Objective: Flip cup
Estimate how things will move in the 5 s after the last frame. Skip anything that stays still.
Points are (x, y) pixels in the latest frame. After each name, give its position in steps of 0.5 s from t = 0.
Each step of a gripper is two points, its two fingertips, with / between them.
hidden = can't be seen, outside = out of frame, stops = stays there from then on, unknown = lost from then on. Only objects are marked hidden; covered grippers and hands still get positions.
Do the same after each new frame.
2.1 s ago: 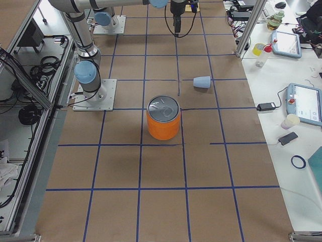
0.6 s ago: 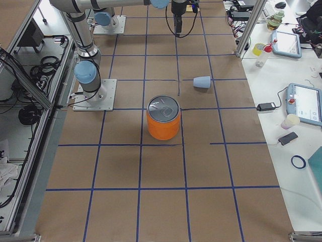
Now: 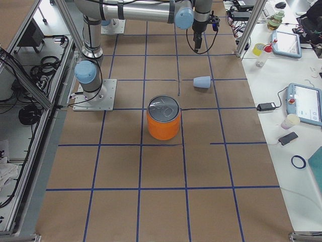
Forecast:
light blue cup: (202, 82) (202, 82) (202, 82) (202, 81) (203, 79) (198, 68) (192, 55) (187, 44) (185, 46) (184, 47) (183, 45)
robot's right gripper: (196, 44)/(197, 54) (202, 63)/(204, 74) (204, 75)/(205, 85) (204, 77)/(205, 87) (204, 75)/(206, 83) (199, 59)/(205, 66) (187, 45)/(197, 48) (182, 44)/(192, 43) (179, 48)/(189, 47) stops

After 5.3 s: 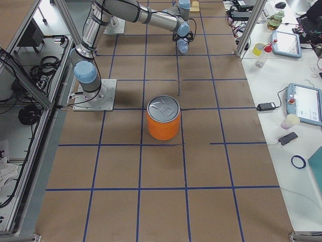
robot's left gripper: outside outside outside outside (176, 4)/(178, 7) (179, 17)/(181, 18) (180, 27)/(183, 27) (183, 34)/(187, 33) (183, 38)/(188, 37) (183, 40)/(188, 39) (183, 41)/(188, 40)
robot's right gripper: (177, 46)/(188, 45) (176, 38)/(188, 38) (169, 23)/(182, 24) (160, 15)/(172, 19) (171, 20)/(181, 27) (176, 22)/(180, 31) (178, 18)/(177, 29) stops

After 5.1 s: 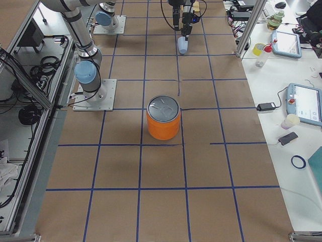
light blue cup: (183, 45) (184, 41) (185, 36) (188, 30) (190, 24) (192, 19) (194, 19) (196, 19) stops
robot's left gripper: (184, 41)/(187, 41) (186, 40)/(187, 40) (188, 35)/(189, 34) (190, 26)/(191, 26) (191, 20)/(191, 20) (195, 19)/(195, 20) (197, 18)/(197, 19) (197, 19)/(197, 20) (195, 15)/(195, 22) (190, 7)/(189, 13) outside/(177, 1)

